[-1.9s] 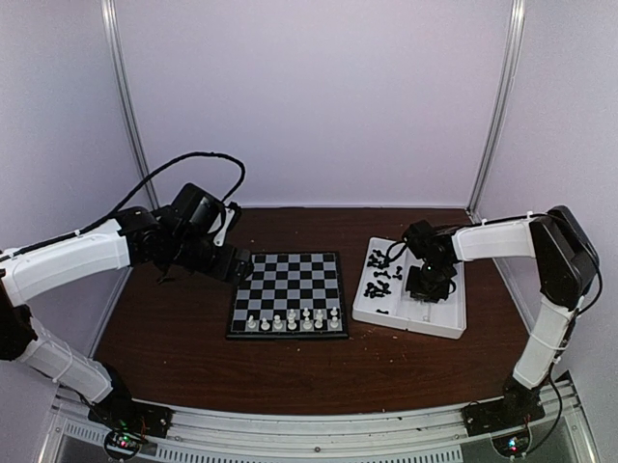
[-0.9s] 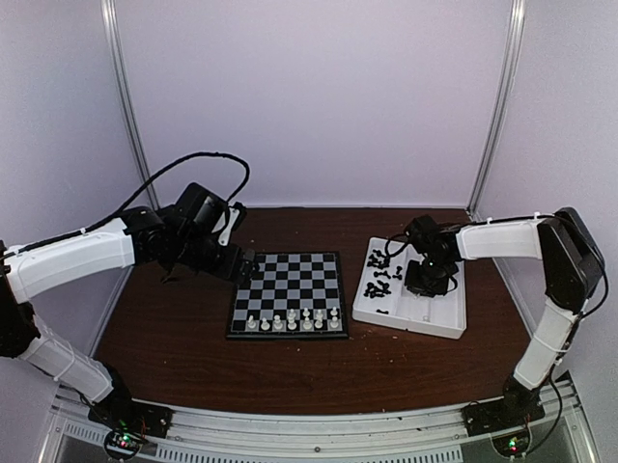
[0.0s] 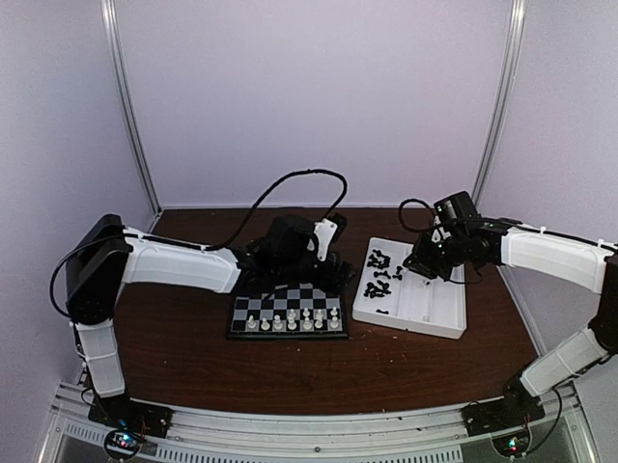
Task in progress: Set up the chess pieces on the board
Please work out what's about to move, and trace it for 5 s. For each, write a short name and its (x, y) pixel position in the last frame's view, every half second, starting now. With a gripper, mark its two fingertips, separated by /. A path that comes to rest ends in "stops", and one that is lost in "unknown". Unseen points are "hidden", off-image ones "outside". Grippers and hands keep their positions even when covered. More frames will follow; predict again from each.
white pawn: (405, 267) (403, 273) (404, 277) (405, 280) (406, 285) (407, 290) (409, 293) hidden hidden (414, 298) (418, 300)
robot's left gripper: (332, 257)/(359, 272) (372, 268)/(392, 288) (389, 265)/(404, 284) (397, 276)/(407, 293) (403, 282)/(411, 299) (406, 288)/(410, 304) (406, 291)/(409, 304) (408, 296)/(410, 305) stops
robot's right gripper: (405, 264)/(409, 267) (403, 268)/(407, 271) (404, 274)/(408, 278) (406, 279)/(410, 283) (407, 283)/(410, 288) (407, 288)/(410, 293) (410, 290)/(413, 296) (410, 294)/(413, 300) (410, 293)/(412, 299) stops

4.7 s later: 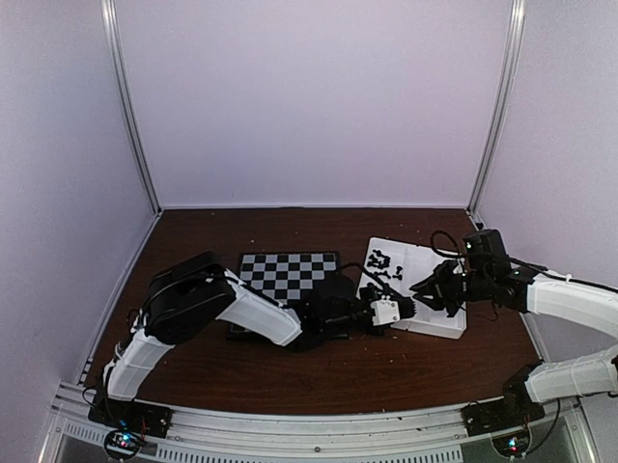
white pawn: (414, 298) (421, 301) (420, 306) (419, 312) (422, 315) stops
white pawn: hidden (422, 284) (422, 284) (422, 284) (422, 284) (422, 284) (422, 284) (422, 284) (422, 284) (422, 279) (421, 268)
robot's left gripper: (409, 300)/(410, 307) (403, 298)/(405, 305) (379, 252)/(388, 267) (353, 263)/(370, 285) (350, 261)/(370, 286) (346, 258)/(368, 283) (345, 258)/(366, 284) (344, 257)/(366, 283) (344, 257)/(365, 283) (343, 256)/(365, 282) (345, 261)/(368, 284)
robot's right gripper: (411, 288)/(414, 295) (425, 286)/(428, 291) (427, 273)/(433, 275) (421, 292)/(429, 292) (420, 296)/(428, 298) (424, 279)/(432, 279) (421, 280)/(428, 279) (421, 279)/(428, 278) (418, 282)/(424, 281) (418, 278)/(422, 278) (419, 263)/(423, 264)

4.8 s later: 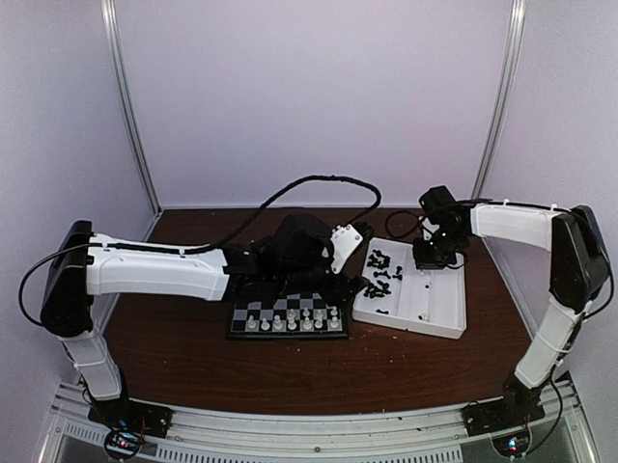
white pawn: (422, 271) (418, 266) (412, 269) (408, 275) hidden hidden hidden hidden hidden hidden hidden
robot's left gripper: (345, 258)/(367, 282) (356, 261)/(379, 281) (379, 268)/(398, 288) (389, 276)/(402, 299) (396, 271)/(406, 293) (405, 279)/(411, 298) (406, 282)/(410, 300) (405, 288)/(408, 304) (406, 285)/(409, 298) (407, 287)/(409, 297) (408, 291)/(409, 297)
robot's right gripper: (419, 266)/(423, 266) (415, 260)/(420, 261) (413, 264)/(416, 267) (407, 273)/(410, 277) (406, 277)/(409, 281) (406, 281)/(408, 285) (408, 278)/(410, 283) (408, 282)/(409, 288) (409, 287)/(410, 293) stops

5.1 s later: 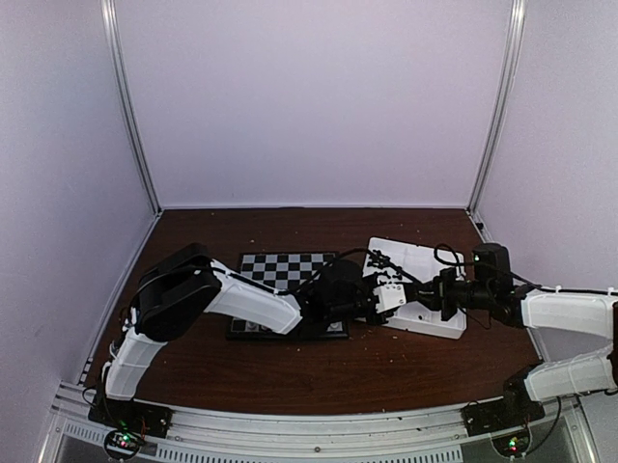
white pawn: hidden hidden hidden hidden hidden hidden (258, 288) (269, 298) (278, 307) (280, 311) (280, 313)
robot's left gripper: (408, 291)/(409, 297) (409, 293)/(410, 297) (410, 294)/(410, 296) (409, 294)/(409, 296) (390, 266)/(391, 267) (304, 252)/(305, 253) (257, 285)/(258, 285) (270, 298)/(271, 298) (279, 305)/(280, 305) (279, 310)/(281, 310) (279, 311)/(281, 312)
robot's right gripper: (409, 289)/(410, 294) (409, 288)/(409, 294) (410, 288)/(410, 295) (420, 257)/(421, 298) (442, 257)/(457, 289) (443, 263)/(465, 290) stops

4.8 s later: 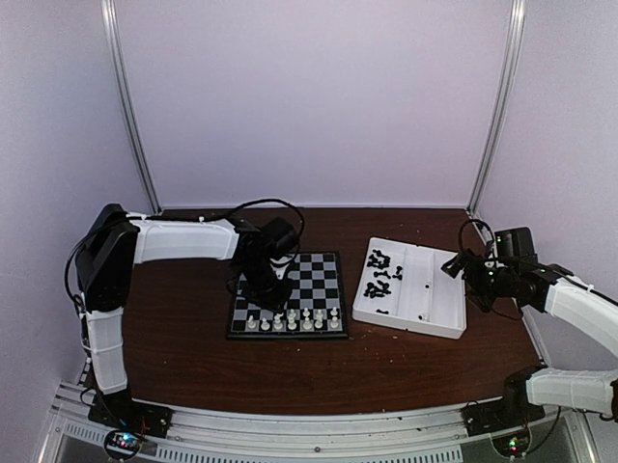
robot's left gripper: (279, 311)/(281, 312) (278, 312)/(283, 313) (277, 311)/(284, 312) (272, 294)/(284, 297) (255, 253)/(269, 257) (233, 246)/(250, 251) (227, 245)/(246, 251) stops
robot's right gripper: (443, 267)/(465, 293) (443, 267)/(465, 293) (443, 269)/(465, 294) (441, 272)/(459, 286) (434, 278)/(447, 283) (424, 274)/(434, 276) (421, 276)/(430, 278) (420, 280)/(430, 281) (420, 284)/(430, 286) (416, 279)/(431, 281) (415, 272)/(429, 277)

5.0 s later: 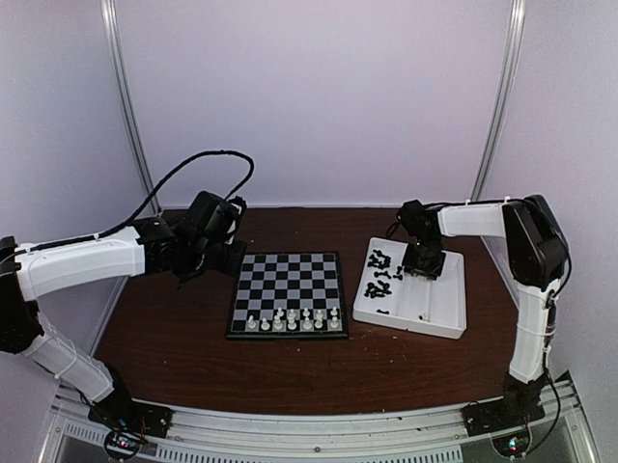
white pawn: (421, 277) (420, 277) (418, 277) (418, 279) (416, 283) (418, 285) (420, 286) (420, 287) (421, 287) (418, 293) (411, 308)
robot's right gripper: (415, 273)/(429, 277) (415, 273)/(425, 276) (415, 275)/(424, 277) (414, 276)/(422, 277) (406, 281)/(420, 281) (409, 282)/(419, 283) (415, 287)/(421, 287) (416, 287)/(426, 287) (419, 286)/(427, 286) (421, 285)/(426, 285) (423, 280)/(430, 280)

